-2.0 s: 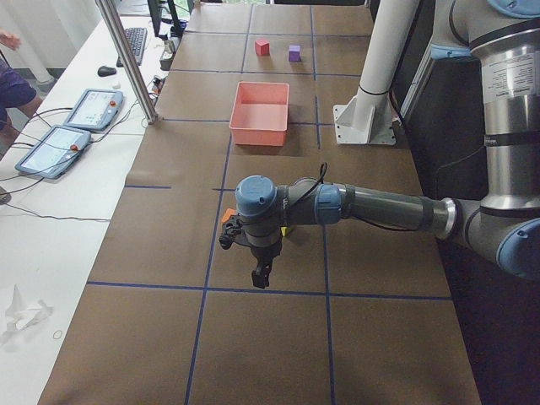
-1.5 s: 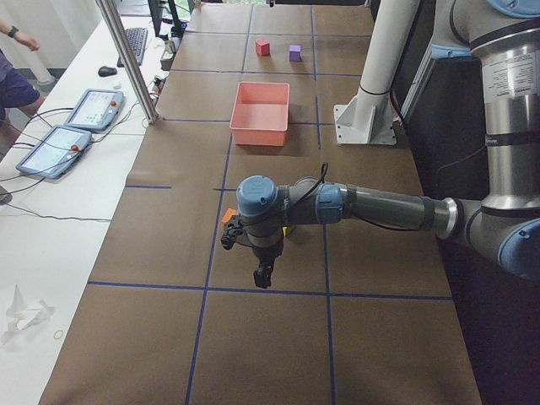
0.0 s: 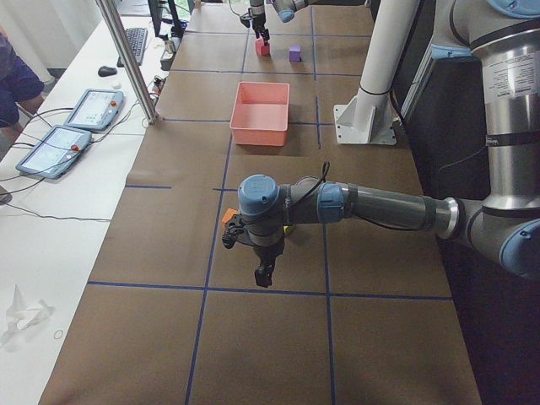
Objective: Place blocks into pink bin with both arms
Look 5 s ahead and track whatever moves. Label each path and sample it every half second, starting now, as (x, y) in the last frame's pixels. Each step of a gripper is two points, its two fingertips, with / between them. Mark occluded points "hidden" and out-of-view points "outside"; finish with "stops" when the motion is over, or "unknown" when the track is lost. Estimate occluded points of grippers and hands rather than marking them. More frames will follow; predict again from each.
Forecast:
red cube: (262, 47) (262, 48) (262, 48) (259, 52) (255, 57) (256, 74) (270, 112) (266, 110) stops
robot's left gripper: (268, 283)/(278, 255) (269, 282)/(279, 254) (269, 282)/(279, 254) (267, 279)/(278, 251) (250, 263)/(264, 237) (240, 245)/(255, 220) (244, 226)/(255, 202) (239, 224)/(252, 203) (220, 229)/(233, 208) (226, 228)/(236, 208) (234, 230)/(244, 211)
robot's right gripper: (267, 46)/(259, 39) (267, 49)/(260, 43) (266, 51)/(262, 46) (262, 51)/(259, 46) (252, 56)/(252, 51) (257, 74)/(259, 68) (269, 95)/(272, 87) (262, 85)/(264, 75) (249, 56)/(249, 48) (249, 42)/(247, 34) (251, 40)/(249, 32)

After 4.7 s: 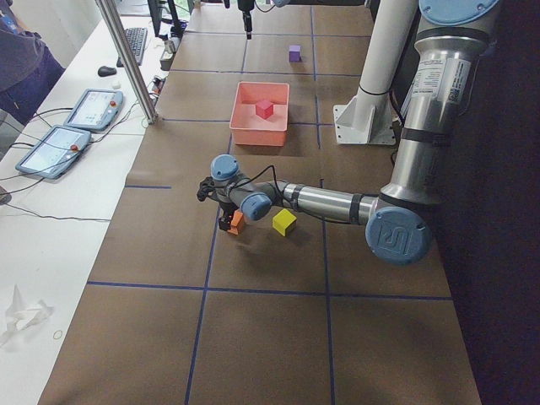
orange cube: (235, 222) (235, 219) (232, 195) (228, 159) (248, 127) (269, 109) (268, 116) (266, 123) (265, 128) stops
robot's left gripper: (229, 228)/(238, 209) (235, 229)/(244, 212) (236, 219)/(242, 207) (230, 176)/(235, 164) (252, 126)/(254, 116) (281, 116)/(282, 108) (285, 116)/(287, 102) stops
robot's right gripper: (250, 41)/(248, 33) (252, 40)/(250, 32) (256, 38)/(253, 30) (263, 28)/(258, 20) (279, 20)/(273, 13) (284, 26)/(281, 19) (288, 40)/(286, 33) (293, 41)/(291, 34) (296, 49)/(294, 40) (298, 54)/(296, 46) (299, 58)/(297, 52)

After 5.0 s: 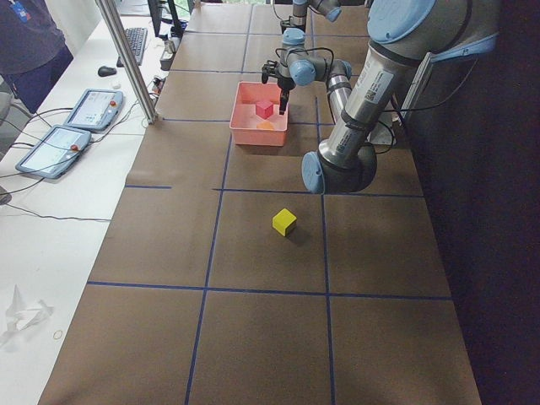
yellow cube: (284, 222) (284, 222) (284, 222) (284, 222) (284, 222) (284, 222) (284, 222) (284, 222) (285, 222) (285, 222) (281, 210)
robot's left gripper: (281, 115)/(284, 101) (278, 117)/(282, 103) (266, 131)/(275, 117) (253, 155)/(265, 141) (256, 179)/(270, 164) (265, 200)/(279, 184) (266, 220)/(281, 204) (269, 225)/(283, 208) (279, 226)/(292, 208) (285, 230)/(297, 212) (287, 228)/(295, 215)
robot's right gripper: (299, 58)/(297, 52) (296, 60)/(294, 54) (286, 65)/(285, 60) (276, 72)/(276, 65) (276, 89)/(279, 82) (279, 97)/(285, 86) (274, 84)/(278, 73) stops

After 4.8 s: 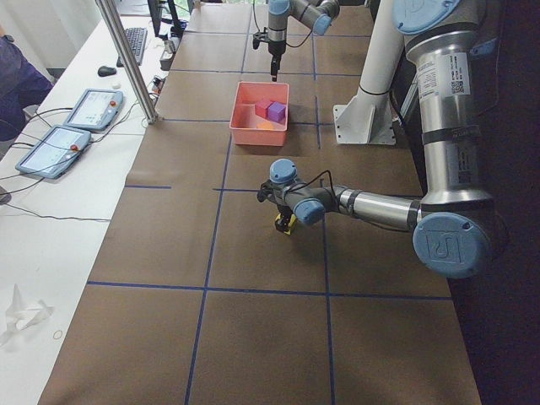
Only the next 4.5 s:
yellow cube: (285, 222) (274, 187) (263, 152) (254, 128) (250, 124) (245, 121) stops
robot's left gripper: (286, 230)/(296, 215) (283, 218)/(289, 207) (264, 179)/(269, 167) (261, 122)/(264, 112) (264, 101)/(266, 92) (263, 102)/(265, 88) (252, 119)/(258, 104) (222, 158)/(235, 142) (211, 222)/(226, 200) (238, 273)/(250, 246)
robot's right gripper: (275, 82)/(278, 71) (269, 74)/(271, 63) (259, 58)/(259, 48) (255, 38)/(252, 29) (257, 18)/(252, 10) (260, 13)/(254, 5) (266, 5)/outside outside outside outside

